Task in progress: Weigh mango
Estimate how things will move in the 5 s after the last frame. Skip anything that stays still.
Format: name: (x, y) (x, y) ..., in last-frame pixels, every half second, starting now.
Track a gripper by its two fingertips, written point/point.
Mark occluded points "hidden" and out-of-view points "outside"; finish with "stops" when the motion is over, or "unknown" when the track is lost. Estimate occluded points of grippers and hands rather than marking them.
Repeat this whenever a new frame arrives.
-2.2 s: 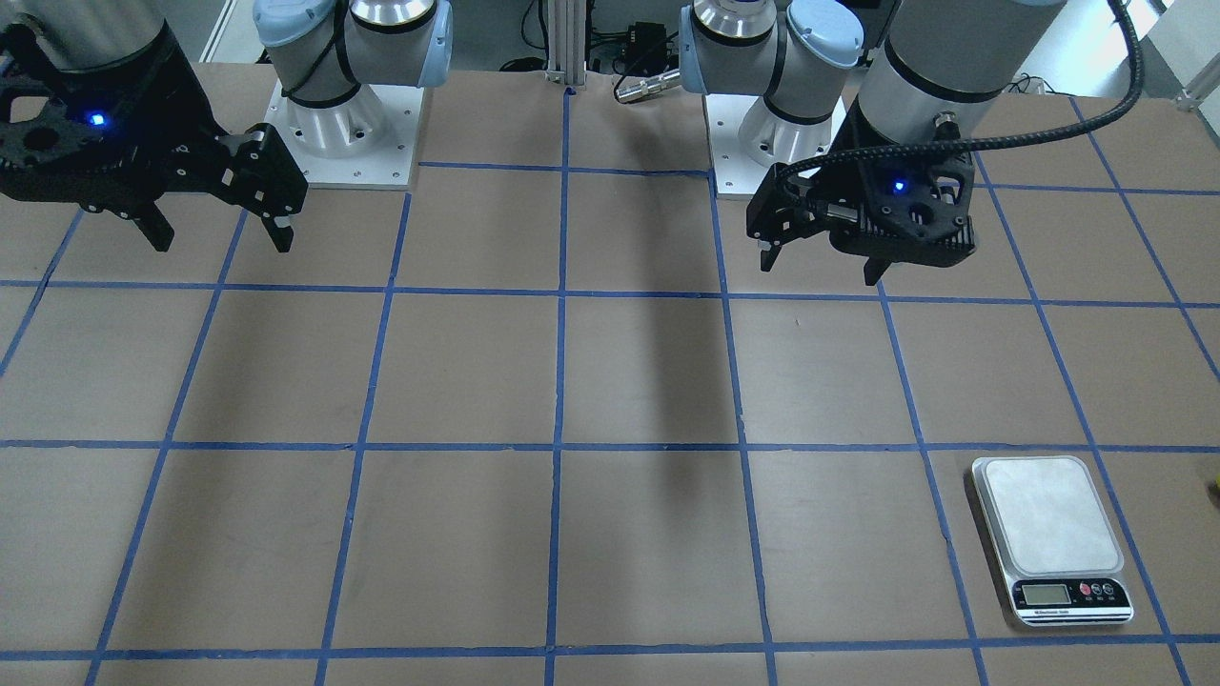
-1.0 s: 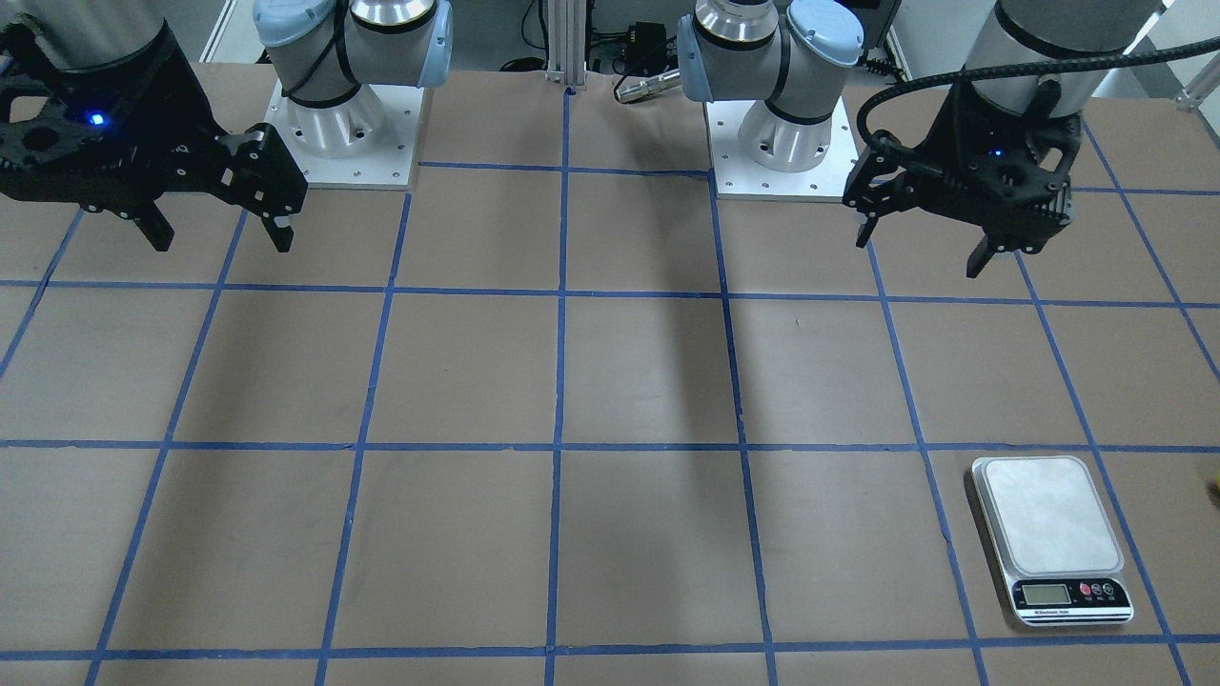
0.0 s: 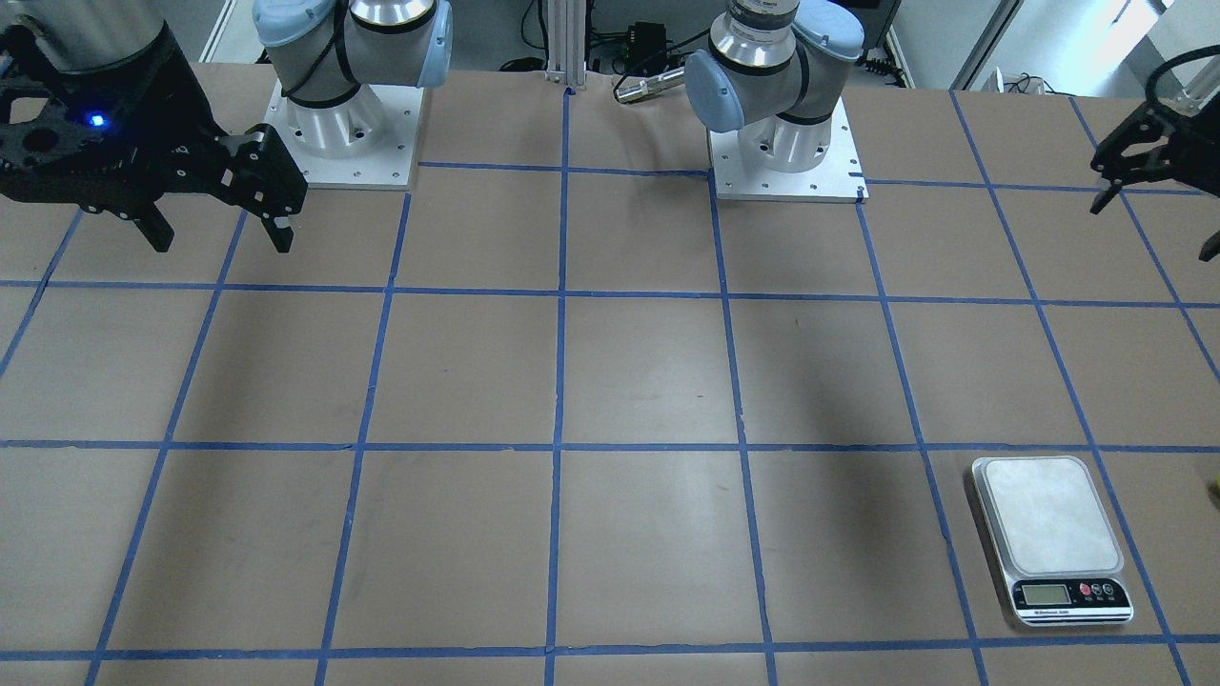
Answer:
robot's left gripper: (1197, 253)/(1099, 210) outside/(1202, 227) outside outside outside outside outside outside outside outside outside

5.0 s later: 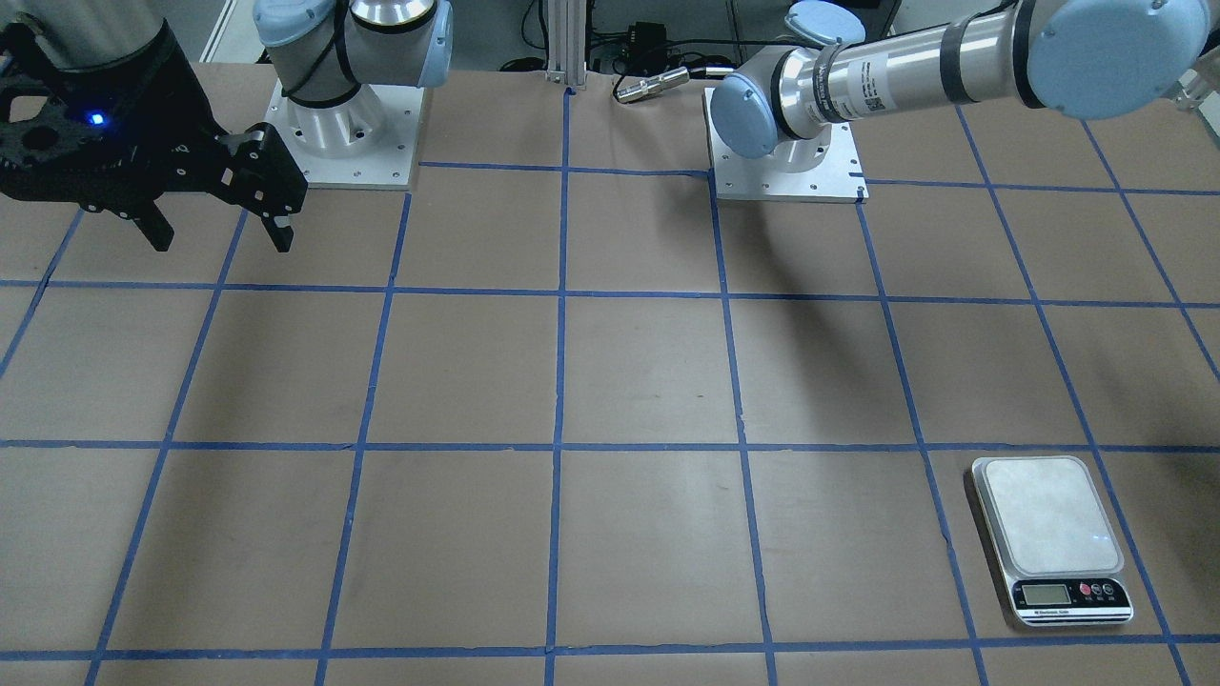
red-yellow mango: hidden (1178, 501) (1137, 509) (1085, 519) (1078, 519) stops
robot's left gripper: outside outside/(1203, 486) (1120, 546)/(1103, 498) (1081, 554)/(1066, 506) (1071, 553)/(1056, 505) (1093, 553)/(1068, 483) (1125, 491)/(1093, 417) (1147, 381)/(1101, 304) (1120, 284)/(1057, 215) (1056, 256)/(974, 205) (949, 248)/(858, 218)

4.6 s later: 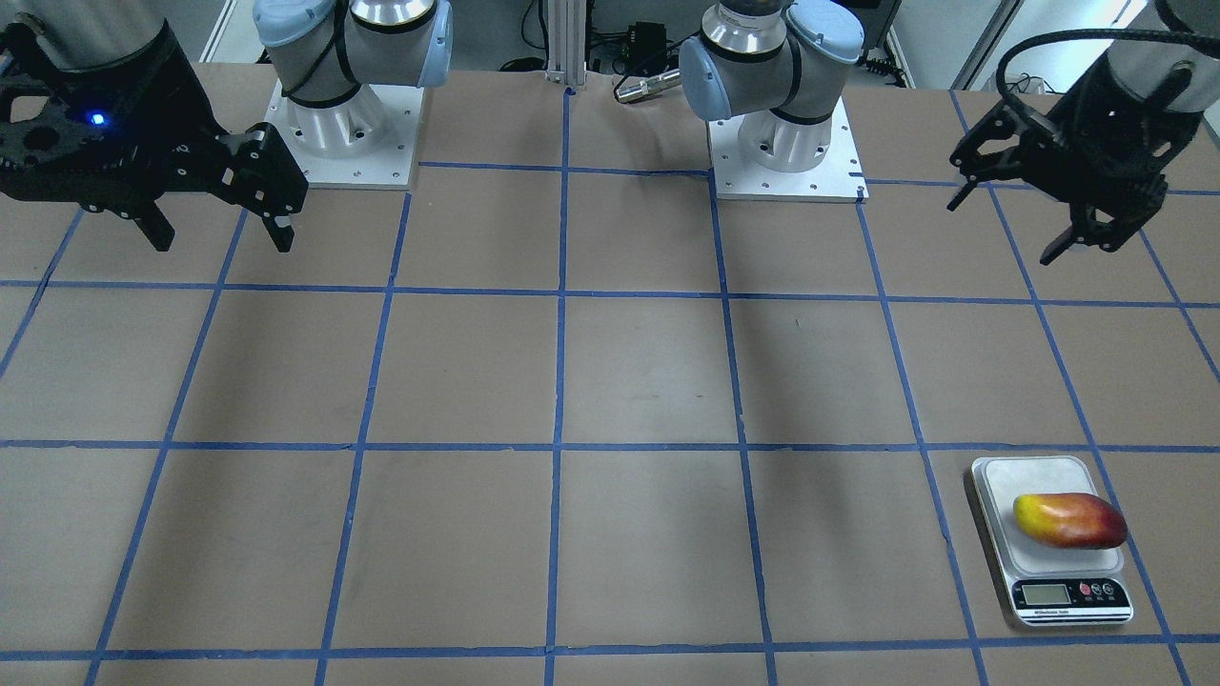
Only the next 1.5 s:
robot's left gripper: (1042, 256)/(958, 207) (936, 246)/(845, 219) (858, 248)/(766, 236) (850, 254)/(758, 244)

